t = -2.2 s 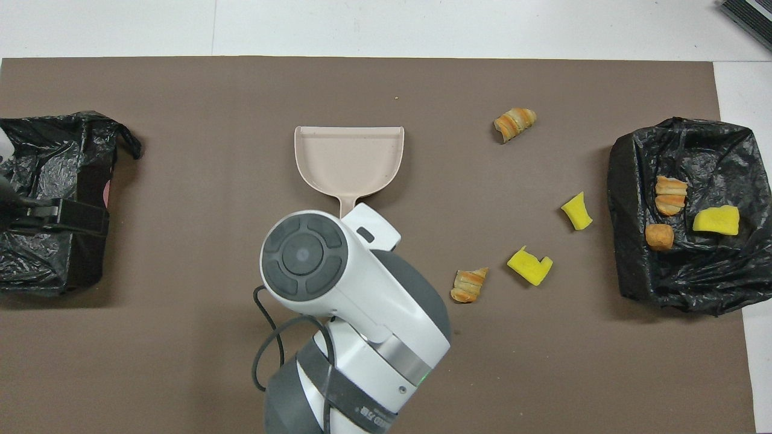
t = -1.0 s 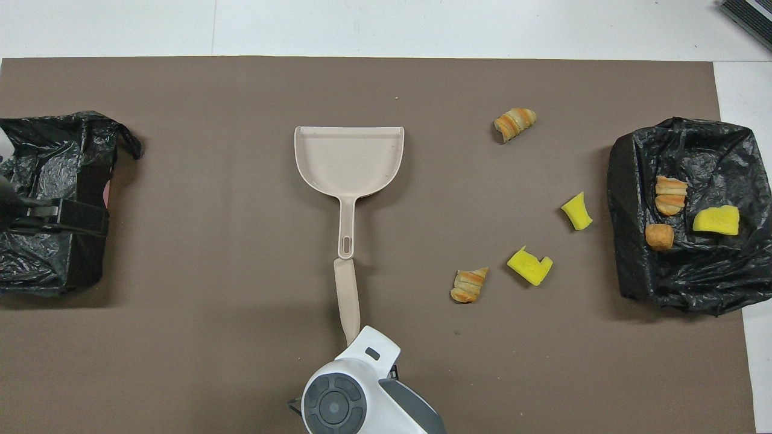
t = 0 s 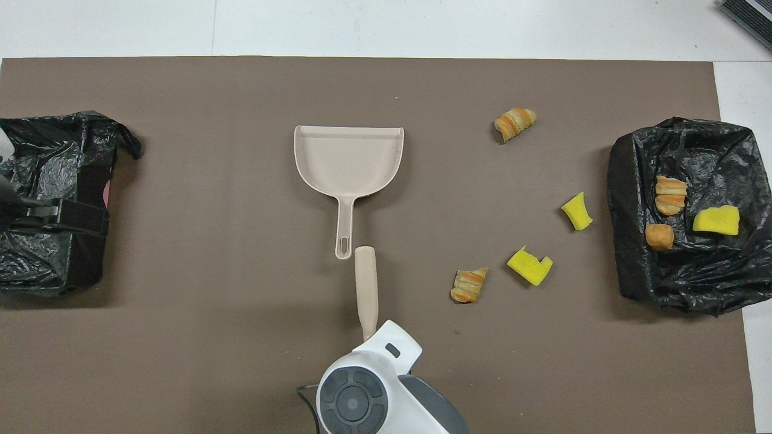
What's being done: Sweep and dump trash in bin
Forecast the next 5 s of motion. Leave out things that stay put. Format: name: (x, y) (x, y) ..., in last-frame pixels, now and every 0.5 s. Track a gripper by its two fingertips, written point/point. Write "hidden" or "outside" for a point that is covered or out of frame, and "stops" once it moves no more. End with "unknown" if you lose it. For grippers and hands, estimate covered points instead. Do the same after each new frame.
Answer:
beige dustpan: (349, 176) (349, 176) (349, 176) (349, 176) (349, 176) (349, 176) (351, 176) (350, 175) (330, 174) (298, 209) (298, 235)
beige hand brush: (368, 318) (420, 307) (509, 299) (551, 272) (598, 237) (595, 233) (580, 237) (556, 234) (536, 178) (546, 150) (521, 167)
striped croissant piece: (515, 123) (515, 123) (515, 123) (515, 123) (515, 123) (515, 123) (515, 123) (515, 123) (515, 123) (509, 127) (487, 141)
small yellow sponge piece: (577, 211) (577, 211) (577, 211) (577, 211) (577, 211) (570, 213) (556, 216) (530, 213) (503, 178) stops
robot's left gripper: (101, 226)/(32, 227) (101, 226)/(33, 227) (198, 192)/(136, 189) (346, 202)/(297, 199) (360, 214)/(316, 211) (359, 220)/(331, 218) (352, 220)/(337, 219) (327, 210)/(313, 203) (259, 216)/(250, 202) (241, 244)/(237, 229) (247, 275)/(235, 251)
robot's right gripper: (408, 362)/(394, 361) (454, 363)/(441, 359) (514, 335)/(500, 330) (584, 295)/(570, 294) (617, 275)/(602, 276) (619, 275)/(605, 276) (555, 279)/(542, 281) (544, 242)/(531, 244) (562, 202)/(549, 204) (574, 180)/(562, 183) (537, 207)/(525, 210)

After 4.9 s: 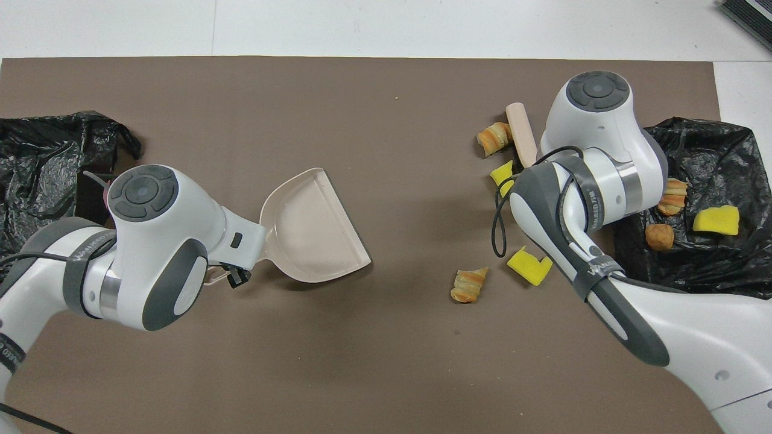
beige hand brush: (531, 163) (494, 178) (458, 192) (420, 210) (374, 247) (354, 264) (437, 241) (504, 240) (544, 277) (563, 295) (569, 301)
striped croissant piece: (496, 137) (459, 153) (423, 168) (390, 184) (376, 206) (378, 217) stops
small yellow sponge piece: (503, 178) hidden hidden hidden (475, 199) (475, 199) hidden (475, 199) stops
robot's left gripper: (245, 265)/(237, 248) (248, 292)/(228, 253) (252, 283)/(239, 265) (250, 269)/(244, 256) (237, 264)/(234, 249) (239, 263)/(235, 249) (238, 267)/(234, 253) (245, 277)/(240, 263) stops
robot's right gripper: (550, 201)/(537, 204) (497, 219)/(485, 221) (451, 238)/(439, 241) (425, 266)/(413, 270) (390, 303)/(376, 307) (384, 329)/(369, 333) (463, 281)/(449, 282) (526, 284)/(511, 284) (555, 330)/(541, 329) (572, 349)/(558, 346) (565, 355)/(551, 352)

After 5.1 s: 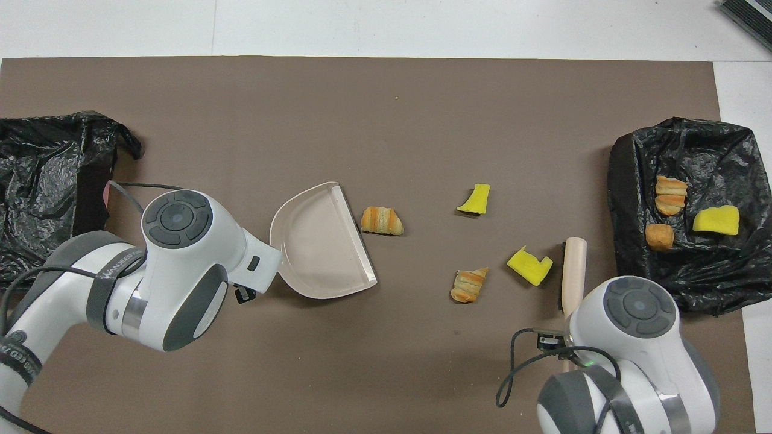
beige hand brush: (571, 303) (522, 291) (433, 270) (408, 277) (358, 328) (364, 329) (376, 321) (402, 326) (472, 338) (451, 334) (427, 308)
striped croissant piece: (382, 221) (384, 221) (387, 221) (381, 222) (329, 226) stops
striped croissant piece: (469, 285) hidden hidden hidden (439, 291) (439, 291) (439, 291) (439, 291) (439, 291) (437, 288) (422, 267)
notched yellow-green sponge piece: (530, 265) (485, 262) (405, 255) (387, 259) (368, 282) (371, 282) (369, 280) (364, 278) stops
robot's right gripper: (556, 352)/(543, 350) (493, 333)/(480, 332) (431, 316)/(419, 315) (393, 353)/(380, 354) (375, 391)/(361, 394) (387, 383)/(373, 385) (414, 392)/(399, 393) (463, 397)/(449, 395) (467, 390)/(453, 386) (437, 385)/(424, 380) (406, 339)/(395, 334)

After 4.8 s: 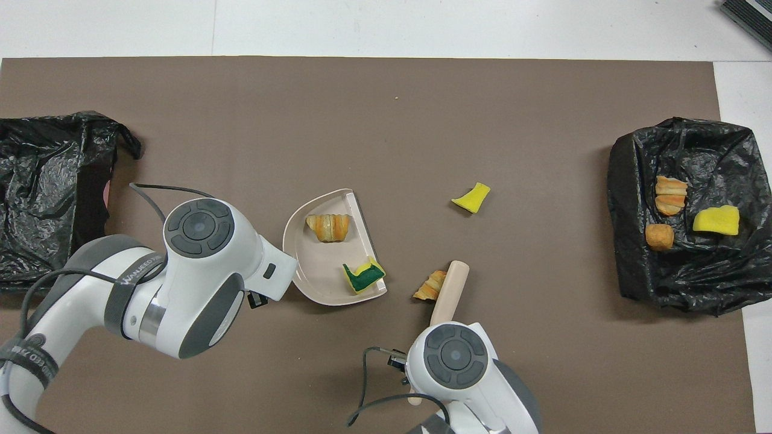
beige dustpan: (314, 254) (314, 254) (313, 253) (312, 248) (321, 240) (333, 238) (348, 241) stops
beige hand brush: (438, 329) (409, 284) (373, 305) (364, 309) (405, 276) (458, 245) (528, 221) (486, 238) (447, 256) (409, 281) (394, 297)
striped croissant piece: (327, 227) (327, 227) (326, 226) (323, 220) (328, 211) (337, 209) (350, 213) stops
striped croissant piece: (434, 286) (401, 245) (357, 246) (342, 246) (350, 236) (360, 232) (374, 236) (375, 237) (374, 239) (355, 244) (349, 243)
small yellow sponge piece: (472, 198) (472, 198) (472, 198) (472, 198) (472, 198) (472, 198) (472, 198) (442, 214) (416, 233) (381, 255) hidden
notched yellow-green sponge piece: (363, 275) (361, 276) (347, 281) (339, 275) (348, 264) (359, 262) (373, 266) (374, 266) (373, 268) (356, 270) (351, 270)
robot's left gripper: (261, 280)/(256, 266) (261, 280)/(256, 266) (261, 280)/(256, 266) (261, 280)/(255, 266) (274, 271)/(267, 258) (288, 277)/(281, 264) (301, 277)/(294, 265) (301, 279)/(293, 266) stops
robot's right gripper: (419, 363)/(407, 358) (397, 328)/(385, 324) (364, 360)/(351, 359) (373, 363)/(359, 364) (433, 314)/(419, 316) (514, 274)/(501, 276) (559, 261)/(546, 265) (508, 280)/(497, 284) (455, 310)/(444, 315) (421, 339)/(409, 344) (426, 348)/(413, 354)

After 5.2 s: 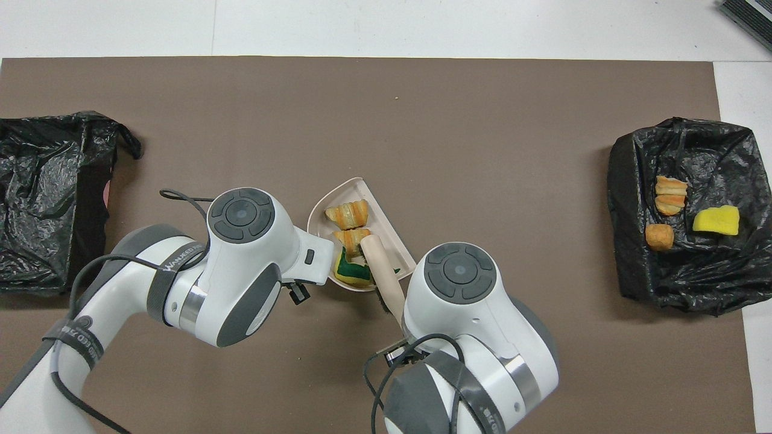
beige dustpan: (344, 244) (334, 237) (260, 214) (101, 183) (19, 194) (2, 231) (0, 233) hidden (0, 169) hidden hidden
beige hand brush: (396, 300) (394, 292) (385, 317) (371, 371) stops
striped croissant piece: (347, 215) (337, 207) (259, 182) (91, 152) (12, 149) hidden (7, 193) (12, 175) (23, 147) stops
striped croissant piece: (352, 240) (345, 232) (273, 208) (110, 179) (28, 177) hidden (10, 223) (3, 205) (3, 164) hidden hidden
small yellow sponge piece: hidden hidden (302, 224) (148, 188) (47, 202) (4, 242) (0, 267) hidden (24, 184) (31, 182) (41, 177)
notched yellow-green sponge piece: (355, 269) (347, 261) (279, 235) (119, 207) (25, 219) (2, 250) hidden hidden (0, 197) (5, 188) (15, 190)
robot's left gripper: (295, 281)/(288, 269) (262, 267)/(253, 255) (166, 248)/(154, 238) (43, 246)/(30, 237) outside outside outside outside outside outside outside
robot's right gripper: (424, 338)/(411, 344) (413, 341)/(399, 345) (395, 402)/(379, 405) outside outside outside outside (381, 433)/outside (376, 387)/(352, 385) (438, 310)/(396, 298) (509, 261)/(461, 244)

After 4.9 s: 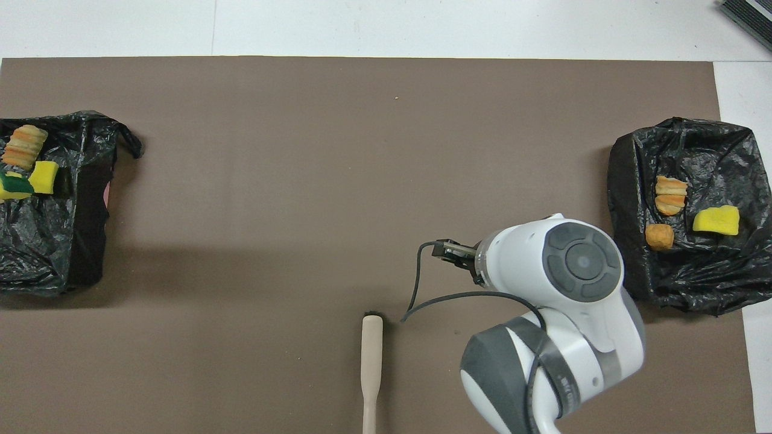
beige dustpan: hidden hidden (2, 150) (106, 139) (250, 143) (343, 161) (379, 176) (383, 185) stops
notched yellow-green sponge piece: (13, 186) (27, 223) (31, 229) (31, 229) (31, 229) (31, 229) (31, 229) (31, 229) hidden (31, 229) (31, 229)
robot's left gripper: outside outside outside (73, 198)/(53, 190) (293, 207)/(276, 206) (388, 233)/(373, 233) (395, 240)/(381, 239) (381, 223)/(345, 226) (267, 195)/(217, 200) (160, 193)/(109, 192) (97, 200)/(31, 196)
robot's right gripper: (505, 263)/(458, 247) (537, 248)/(486, 231) (656, 215)/(597, 198) (762, 209)/(685, 193) (767, 215)/(690, 199) (762, 234)/(687, 216) (755, 234)/(681, 217) (740, 217)/(669, 208) (735, 212)/(664, 204) stops

